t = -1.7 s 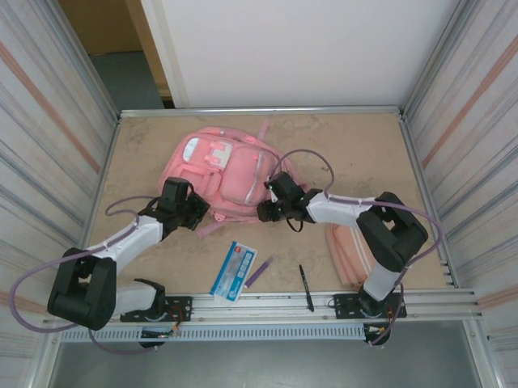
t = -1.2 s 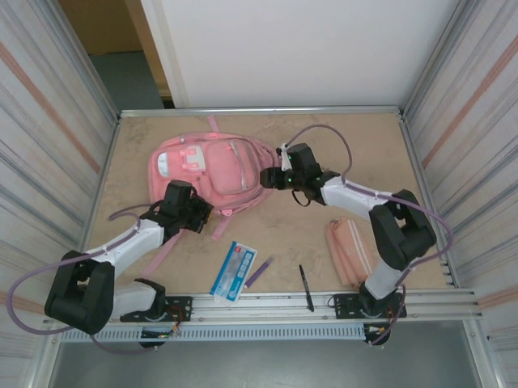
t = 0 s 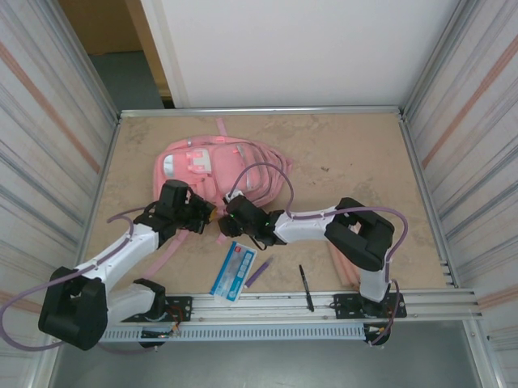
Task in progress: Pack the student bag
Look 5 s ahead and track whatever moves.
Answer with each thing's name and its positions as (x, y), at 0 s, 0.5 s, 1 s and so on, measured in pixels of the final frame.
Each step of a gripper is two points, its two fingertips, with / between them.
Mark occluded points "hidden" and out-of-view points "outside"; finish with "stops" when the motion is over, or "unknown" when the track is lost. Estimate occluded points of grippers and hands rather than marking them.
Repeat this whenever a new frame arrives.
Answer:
pink backpack: (221, 175) (221, 174) (225, 172) (236, 164) (242, 156) (240, 154) (236, 158) (235, 161) (239, 160) (250, 162) (250, 167)
robot's left gripper: (219, 210)/(219, 210) (220, 209)/(220, 209) (219, 209)/(219, 209) (221, 199)/(221, 199) (215, 179)/(215, 179) (195, 175)/(203, 165) (207, 206)/(216, 195) (216, 198)/(216, 198) (211, 189)/(211, 189) (203, 167)/(207, 163) (191, 202)/(201, 191)
robot's right gripper: (221, 222)/(231, 218) (226, 217)/(226, 217) (254, 214)/(254, 214) (270, 207)/(270, 207) (277, 204)/(277, 204) (247, 204)/(247, 204) (234, 218)/(234, 218) (237, 221)/(237, 221) (264, 212)/(264, 212) (247, 216)/(247, 216) (226, 221)/(226, 221)

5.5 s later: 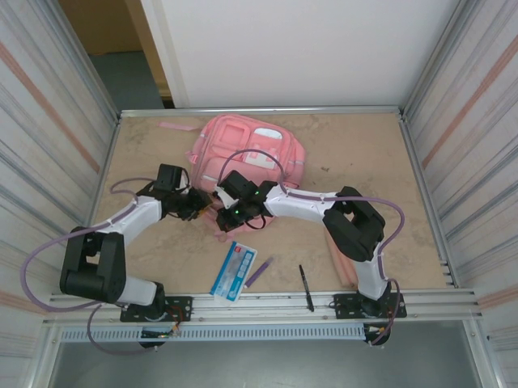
robot's left gripper: (210, 207)/(214, 203) (212, 203)/(212, 203) (204, 187)/(204, 187) (193, 189)/(203, 181) (196, 208)/(208, 197) (196, 204)/(207, 193) (201, 203)/(201, 203) (192, 200)/(192, 200) (197, 196)/(197, 196) (198, 198)/(203, 194) (203, 184)/(211, 179)
robot's right gripper: (218, 227)/(218, 227) (239, 224)/(239, 224) (264, 218)/(264, 218) (238, 217)/(238, 217) (227, 225)/(227, 225) (222, 231)/(222, 231) (229, 231)/(229, 231) (257, 225)/(257, 225) (267, 217)/(269, 217) (273, 205)/(282, 202) (281, 191)/(292, 187)

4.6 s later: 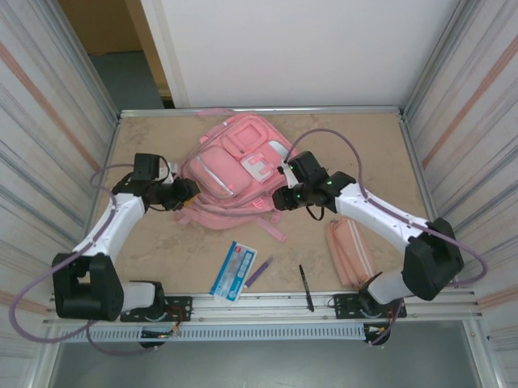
robot's left gripper: (197, 196)/(202, 191) (202, 186)/(211, 180) (203, 187)/(213, 179) (209, 176)/(209, 176) (212, 172)/(212, 172) (212, 169)/(212, 169) (212, 169)/(212, 169) (212, 172)/(212, 172) (213, 176)/(213, 176) (208, 181)/(212, 177) (215, 204)/(223, 200)
robot's right gripper: (275, 201)/(284, 198) (281, 192)/(293, 189) (284, 199)/(295, 195) (269, 194)/(280, 190) (262, 204)/(278, 195) (263, 199)/(268, 195) (266, 197)/(266, 197) (258, 201)/(258, 201) (240, 210)/(240, 210) (219, 213)/(224, 212) (239, 205)/(248, 204)

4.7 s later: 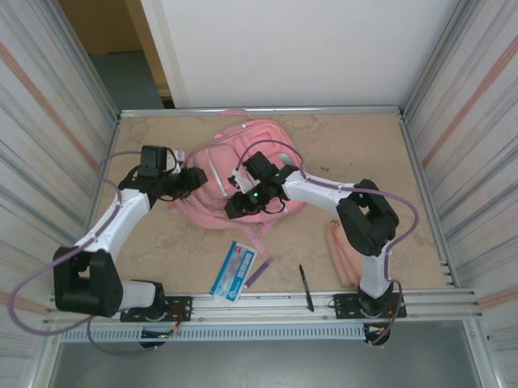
pink backpack: (241, 175) (242, 175) (242, 175) (242, 175) (245, 176) (251, 177) (253, 178) (253, 178) (260, 176) (267, 174) (272, 173)
robot's left gripper: (204, 184)/(210, 179) (221, 212)/(231, 210) (223, 216)/(236, 215) (223, 217)/(230, 217) (233, 213)/(233, 213) (245, 208)/(245, 208) (250, 207)/(250, 207) (251, 204)/(251, 204) (231, 200)/(231, 200) (244, 200)/(244, 200) (266, 201)/(266, 201)
robot's right gripper: (225, 216)/(232, 215) (248, 194)/(258, 192) (254, 197)/(265, 195) (253, 197)/(262, 195) (251, 195)/(262, 194) (249, 208)/(263, 206) (263, 213)/(277, 209) (263, 208)/(270, 205) (281, 198)/(288, 196) (287, 192)/(301, 190) (264, 211)/(283, 207)

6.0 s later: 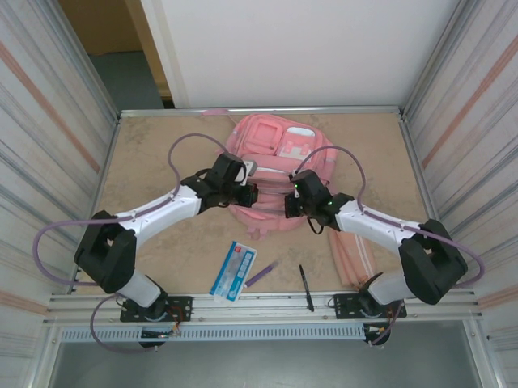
pink backpack: (281, 172) (282, 172) (286, 178) (289, 179) (286, 177) (280, 178) (275, 181) (277, 180) (281, 181) stops
peach striped pencil case: (352, 251) (352, 251) (352, 251) (354, 251) (355, 251) (357, 250) (358, 250) (358, 250) (359, 250) (361, 250) (363, 250)
robot's left gripper: (259, 195)/(259, 195) (237, 189)/(237, 189) (255, 197)/(256, 197) (266, 204)/(266, 204) (255, 198)/(255, 198) (244, 193)/(244, 193) (252, 200)/(252, 200) (239, 191)/(239, 191) (263, 202)/(263, 202) (269, 207)/(270, 207) (269, 206)/(269, 206)
robot's right gripper: (287, 202)/(287, 202) (292, 203)/(300, 202) (276, 206)/(297, 203) (276, 208)/(298, 207) (302, 203)/(302, 203) (298, 204)/(316, 201) (313, 205)/(313, 205) (314, 197)/(317, 197) (315, 186)/(334, 188) (290, 194)/(305, 209) (282, 196)/(297, 214)

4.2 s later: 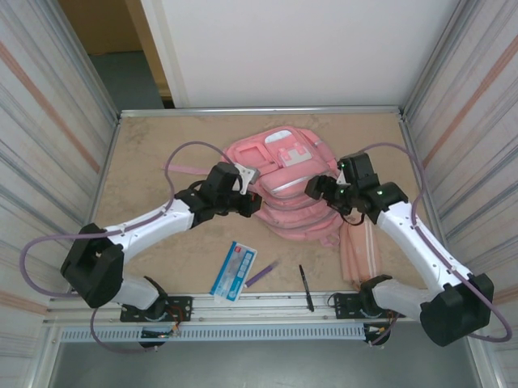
pink backpack: (284, 182) (282, 181) (281, 180) (279, 180) (276, 179) (273, 178) (268, 178) (261, 180) (256, 181) stops
robot's left gripper: (264, 203)/(265, 203) (269, 207)/(269, 207) (269, 206)/(269, 206) (260, 203)/(260, 203) (237, 189)/(238, 189) (228, 179)/(232, 179) (217, 195)/(226, 192) (214, 199)/(223, 195) (220, 200)/(228, 196) (211, 205)/(220, 200) (220, 250)/(231, 247)
robot's right gripper: (307, 191)/(325, 200) (288, 196)/(299, 209) (282, 200)/(294, 215) (281, 201)/(282, 203) (275, 199)/(277, 200) (264, 188)/(266, 189) (252, 175)/(253, 175) (239, 171)/(240, 171) (240, 199)/(246, 196) (253, 227)/(264, 222) (250, 256)/(262, 250)

